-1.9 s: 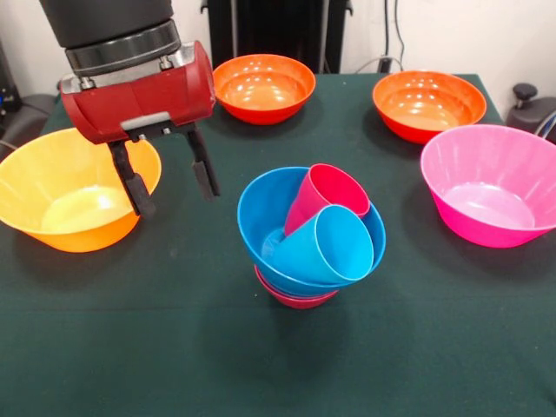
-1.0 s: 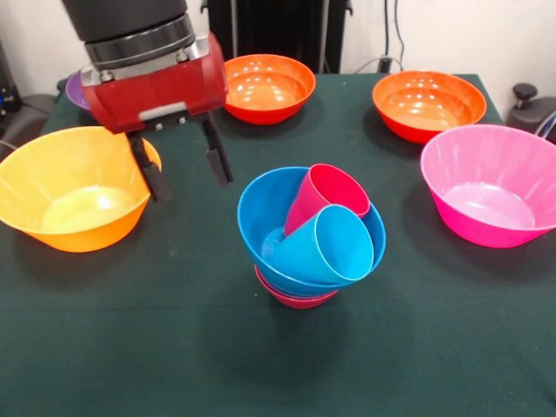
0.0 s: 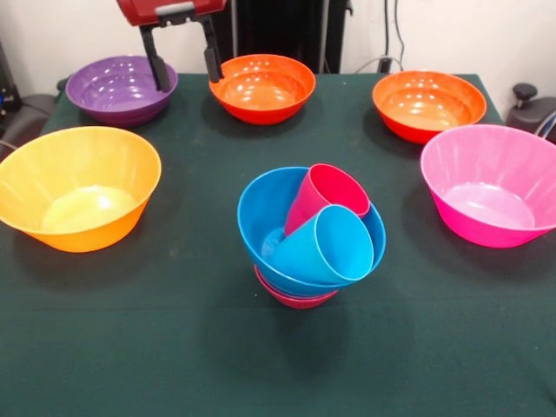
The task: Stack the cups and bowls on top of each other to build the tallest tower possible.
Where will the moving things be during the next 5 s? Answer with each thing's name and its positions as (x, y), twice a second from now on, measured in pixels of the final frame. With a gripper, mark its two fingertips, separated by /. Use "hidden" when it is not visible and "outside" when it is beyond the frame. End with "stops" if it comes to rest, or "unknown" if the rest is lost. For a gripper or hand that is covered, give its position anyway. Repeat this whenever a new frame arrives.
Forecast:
gripper: (214, 81)/(176, 88) (208, 76)/(175, 79) (231, 91)/(201, 91) (273, 95)/(245, 95) (303, 83)/(275, 83) (328, 75)/(298, 74) (373, 92)/(343, 90) (383, 115)/(355, 113) (364, 130)/(338, 127) (363, 130)/(337, 127) (368, 115)/(340, 113)

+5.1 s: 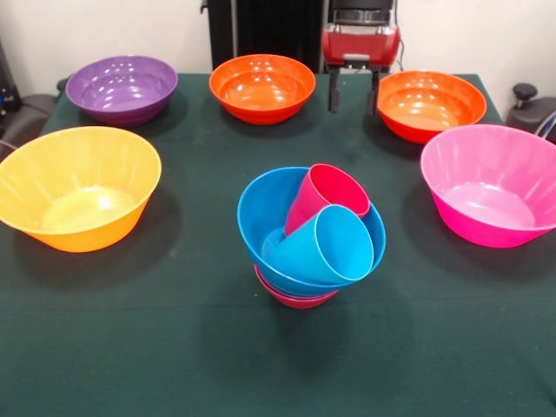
orange bowl: (429, 106) (429, 106) (429, 106) (429, 106) (428, 106) (425, 107) (423, 109) (425, 112) (414, 109) (422, 82) (466, 76)
gripper: (369, 112)/(341, 110) (373, 97)/(344, 96) (382, 102)/(354, 100) (386, 109)/(360, 107) (383, 110)/(359, 108) (382, 109)/(358, 107) (378, 107)/(375, 107) (378, 107)/(376, 107) (369, 96)/(369, 96) (371, 68)/(371, 68) (404, 61)/(404, 61)

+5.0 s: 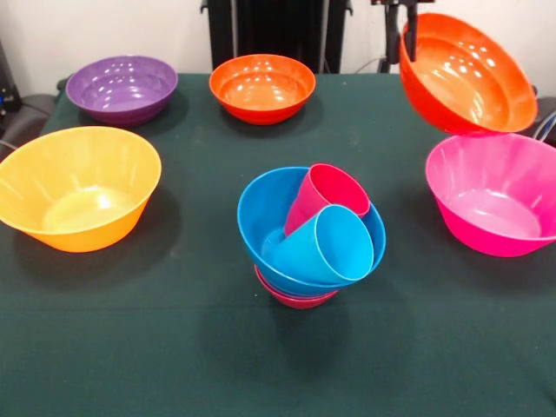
orange bowl: (466, 76) (477, 83) (415, 76) (319, 51) (230, 22) (162, 55) (99, 161) (31, 301) (24, 160) (54, 58) (202, 38)
gripper: (405, 61)/(405, 61) (419, 59)/(419, 59) (343, 42)/(343, 42) outside outside outside outside outside outside outside outside

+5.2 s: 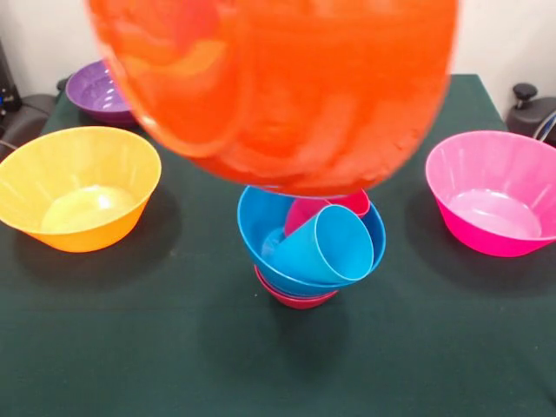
orange bowl: (272, 35) (340, 53) (315, 52) (239, 41) (203, 50) (202, 71) (182, 87) (157, 78) (130, 68) (132, 106) (186, 157)
gripper: outside outside outside outside outside outside outside outside outside outside (185, 54)/(185, 54)

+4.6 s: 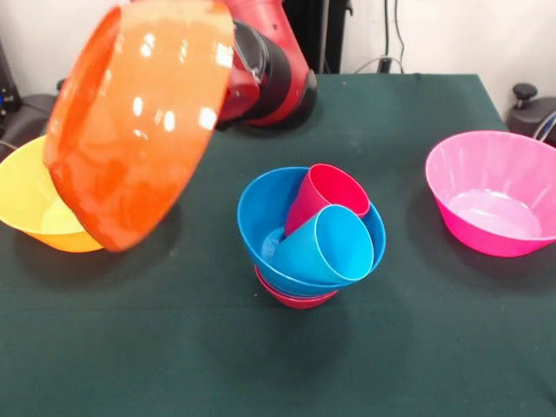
orange bowl: (139, 120) (198, 167) (224, 211) (231, 229) (221, 221) (242, 200) (288, 183) (292, 170) (268, 160) (244, 141) (217, 149)
gripper: (151, 16)/(151, 16) (193, 59)/(193, 59) (229, 108)/(229, 108) (221, 131)/(221, 131) (215, 123)/(215, 123) (236, 101)/(236, 101) (279, 90)/(279, 90) (284, 82)/(284, 82) (267, 75)/(267, 75) (256, 51)/(256, 51) (233, 68)/(233, 68)

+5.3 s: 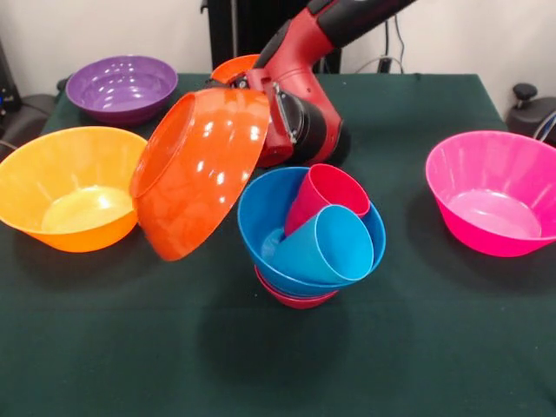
orange bowl: (198, 169) (194, 195) (214, 198) (227, 204) (226, 204) (219, 208) (210, 226) (178, 208) (153, 143) (116, 113) (113, 126)
stack of blue and red bowls: (309, 235) (321, 242) (339, 273) (362, 317) (372, 321) (374, 314) (376, 307) stops
blue cup: (325, 247) (338, 266) (358, 309) (380, 361) hidden hidden hidden hidden hidden hidden hidden
red cup: (325, 207) (334, 215) (363, 248) (394, 292) hidden hidden hidden hidden hidden hidden hidden
gripper: (217, 93)/(217, 93) (215, 121)/(215, 121) (237, 122)/(237, 122) (246, 128)/(246, 128) (244, 128)/(244, 128) (235, 120)/(235, 120) (212, 150)/(212, 150) (159, 132)/(159, 132) (126, 98)/(86, 58) (113, 71)/(69, 30) (113, 84)/(67, 50)

